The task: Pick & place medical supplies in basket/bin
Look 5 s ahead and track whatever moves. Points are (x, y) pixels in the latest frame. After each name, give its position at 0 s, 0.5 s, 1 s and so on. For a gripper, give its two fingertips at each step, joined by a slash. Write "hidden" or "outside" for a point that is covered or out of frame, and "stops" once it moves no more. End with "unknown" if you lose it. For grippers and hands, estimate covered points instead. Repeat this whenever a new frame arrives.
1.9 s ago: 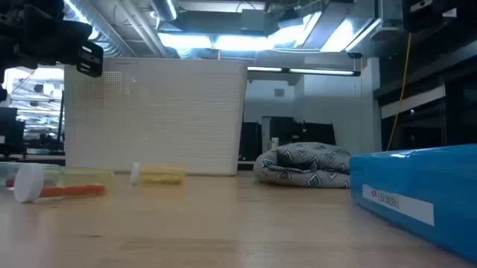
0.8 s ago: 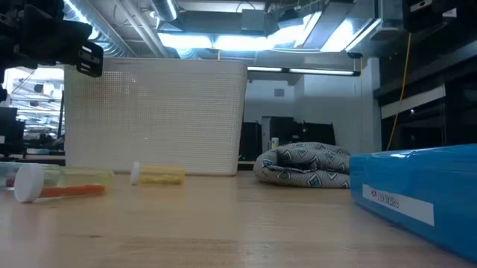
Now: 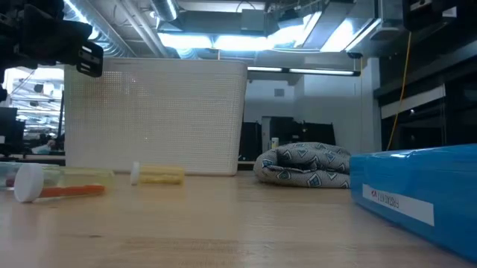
robot's left gripper: (93, 39)/(93, 38) (96, 29)/(95, 29) (99, 4)/(98, 3) (116, 13)/(116, 13) (119, 19)/(119, 18) (128, 34)/(114, 16) (151, 41)/(138, 28) (151, 84)/(146, 80) (146, 145)/(150, 146) (144, 152)/(149, 153) (137, 180)/(141, 184)
robot's right gripper: outside outside outside/(354, 18) (362, 6)/(351, 24) (361, 1)/(350, 18) stops

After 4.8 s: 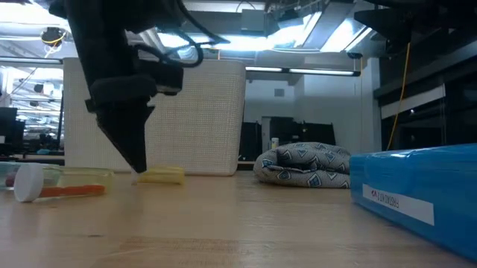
small amber pill bottle with white cap: (157, 174) (158, 175) (151, 148) (108, 65) hidden hidden hidden hidden hidden hidden hidden
robot's left gripper: (140, 167)/(145, 170) (139, 180)/(140, 184) (130, 173)/(129, 175) (101, 74)/(89, 66) outside outside outside outside (24, 92)/(12, 85) (26, 116)/(16, 113) (4, 163)/outside
robot's right gripper: outside/(349, 16) outside/(349, 16) outside/(349, 17) outside/(349, 17) (352, 10)/(347, 26) (349, 13)/(345, 32) (342, 34)/(339, 50) (341, 29)/(338, 46) stops

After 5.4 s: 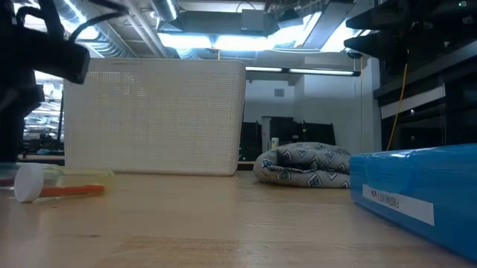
clear bluish bottle with dark red item: (22, 176) (21, 176) (13, 161) (3, 138) hidden hidden hidden hidden hidden hidden hidden
robot's left gripper: (15, 169)/outside (1, 191)/outside outside outside outside outside outside outside outside (47, 84)/(40, 59) (88, 91)/(98, 67)

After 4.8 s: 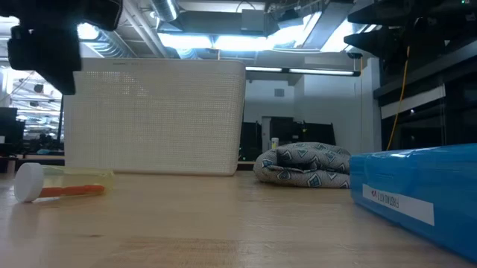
white-capped yellowish bottle with orange item: (63, 182) (63, 182) (63, 182) (63, 182) (63, 182) (63, 182) (59, 179) (42, 164) hidden hidden hidden
robot's left gripper: (70, 89)/(74, 66) (92, 123)/(109, 103) (73, 142)/(102, 138) (27, 151)/(57, 152) (31, 148)/(57, 152) (13, 198)/(35, 204) (16, 198)/(28, 203) outside outside stops
robot's right gripper: (343, 21)/(338, 40) (347, 22)/(339, 38) (361, 20)/(346, 37) stops

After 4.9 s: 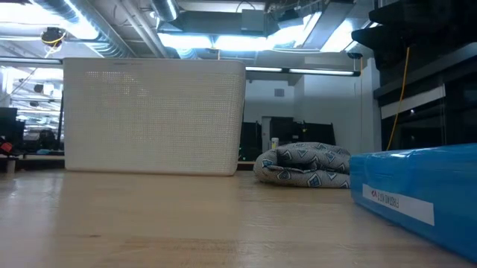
robot's left gripper: outside outside outside outside outside (222, 12)/outside (337, 79)/(353, 73) (296, 62)/(304, 51) (237, 25)/(239, 9) (233, 12)/outside (231, 24)/(231, 5)
robot's right gripper: (363, 21)/(347, 38) (363, 21)/(347, 38) (363, 21)/(347, 38) (363, 20)/(346, 36) outside/(345, 11) (350, 13)/(340, 34) (337, 98)/(345, 103) (369, 115)/(383, 114) (370, 131)/(387, 132) (369, 149)/(389, 148) (366, 170)/(389, 169)

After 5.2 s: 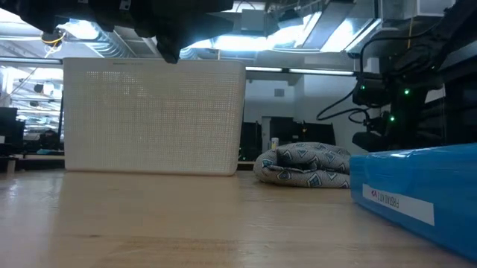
robot's left gripper: (231, 25)/(231, 6) (231, 25)/(231, 6) (231, 25)/(231, 6) (233, 25)/(232, 8) (238, 30)/(236, 13) (240, 32)/(238, 16) (240, 33)/(238, 16) stops
robot's right gripper: (368, 172)/(389, 170) (366, 171)/(384, 171) (319, 133)/(332, 138) (336, 89)/(338, 107) outside outside outside outside outside/(471, 29) (466, 63)/(419, 74) (458, 119)/(412, 118)

